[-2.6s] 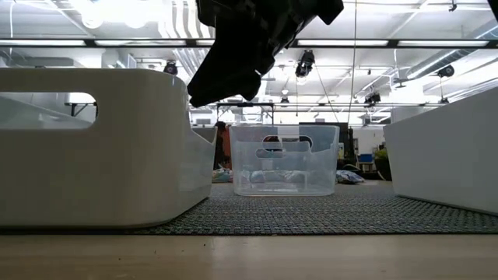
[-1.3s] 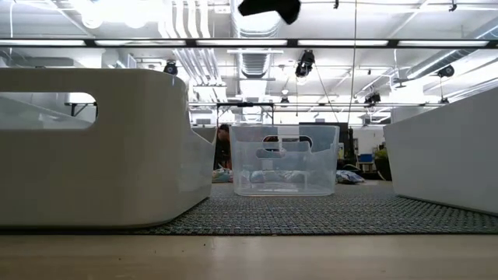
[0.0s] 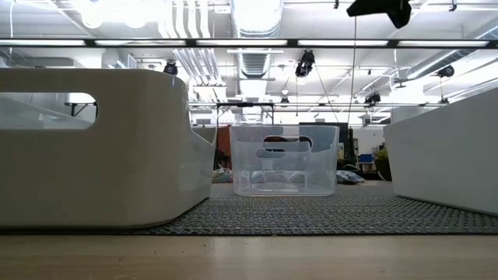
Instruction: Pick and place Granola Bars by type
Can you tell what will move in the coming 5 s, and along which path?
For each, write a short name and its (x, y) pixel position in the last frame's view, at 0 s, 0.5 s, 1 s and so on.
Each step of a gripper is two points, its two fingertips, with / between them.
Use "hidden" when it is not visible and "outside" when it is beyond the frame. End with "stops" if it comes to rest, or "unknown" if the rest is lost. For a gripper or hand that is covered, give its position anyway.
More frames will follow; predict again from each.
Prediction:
robot's left gripper: outside outside outside outside outside (184, 14)/(189, 7) (175, 37)/(186, 32) (178, 74)/(189, 72) (166, 110)/(180, 108) (163, 133)/(178, 130) (157, 145)/(173, 144)
robot's right gripper: (348, 16)/(348, 16) (346, 31)/(346, 31) (345, 57)/(345, 57) (345, 67)/(345, 67) (343, 67)/(343, 67) (342, 66)/(342, 66) (342, 66)/(342, 66) (343, 67)/(343, 67) (346, 72)/(346, 72) stops

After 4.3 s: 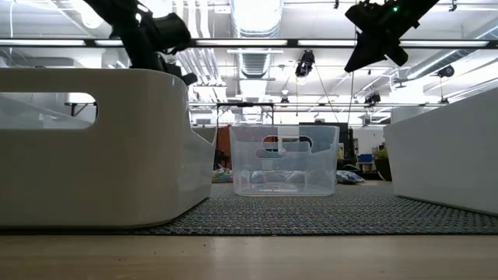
robot's left gripper: (165, 125)/(180, 122) (164, 140)/(179, 138) (155, 151)/(172, 148) (157, 150)/(174, 148) (164, 164)/(180, 165) (160, 170)/(176, 172) (158, 172)/(174, 173) (156, 179)/(173, 180) (157, 180)/(173, 181) (161, 180)/(170, 181) (163, 180)/(169, 181)

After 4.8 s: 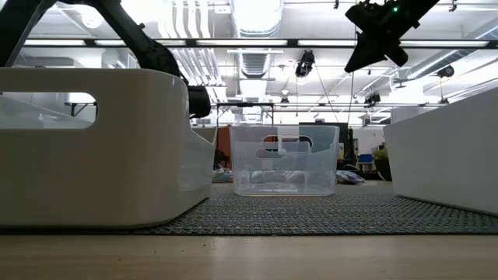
orange and green granola bar: hidden hidden (212, 126) (238, 93) (268, 51) (278, 37) (293, 17) hidden hidden hidden hidden
robot's left gripper: (162, 181)/(169, 181) (166, 171)/(172, 172) (188, 141)/(193, 141) (234, 95)/(239, 91) (265, 55)/(269, 48) (272, 46)/(275, 39) (294, 17)/(297, 8) outside outside outside outside
robot's right gripper: (346, 72)/(346, 72) (346, 72)/(346, 72) (346, 72)/(346, 72) (346, 72)/(346, 72) (347, 65)/(347, 65) (373, 37)/(373, 37) outside outside outside outside (432, 3)/(432, 3)

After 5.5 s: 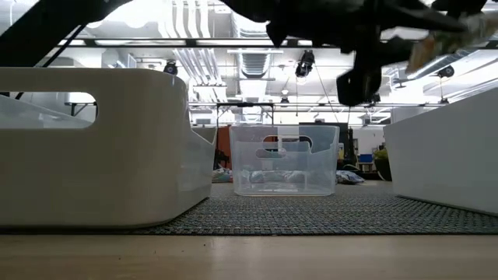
orange and green granola bar: (452, 40) (454, 53) (453, 54) (454, 55) (442, 65) (434, 75) (435, 74) (437, 80) hidden hidden hidden
robot's left gripper: (453, 44)/(459, 28) (449, 57)/(456, 41) (448, 57)/(455, 41) (448, 59)/(454, 43) (436, 69)/(442, 56) (424, 84)/(430, 71) (428, 79)/(434, 66) (426, 81)/(435, 62) (425, 82)/(437, 54) (425, 81)/(437, 54) (426, 41)/(426, 41)

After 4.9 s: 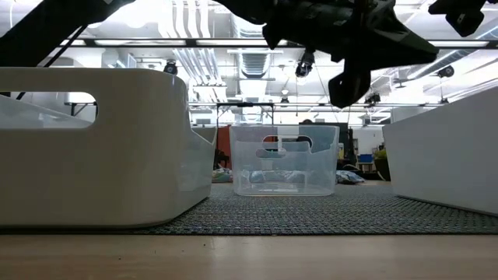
robot's left gripper: (428, 51)/(429, 50) (414, 0)/(414, 0) outside outside outside (196, 5)/(196, 5) (190, 21)/(190, 21) stops
robot's right gripper: (429, 12)/(429, 12) (429, 12)/(429, 12) (429, 12)/(429, 12) (429, 11)/(429, 11) (423, 10)/(423, 10) (393, 18)/(393, 18) (369, 26)/(369, 26) (348, 44)/(348, 44) (328, 69)/(328, 69) (323, 84)/(323, 84) (338, 96)/(341, 98)

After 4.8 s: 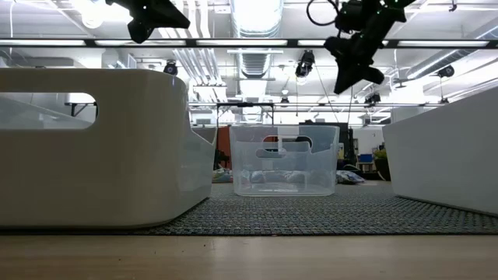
robot's right gripper: (336, 94)/(337, 94) (341, 108)/(351, 111) (339, 114)/(354, 118) (339, 127)/(352, 131) (334, 149)/(347, 151) (332, 158)/(346, 159) (329, 161)/(343, 162) (330, 165)/(343, 166) (332, 172)/(346, 172) (335, 177)/(349, 178) (338, 181)/(350, 181)

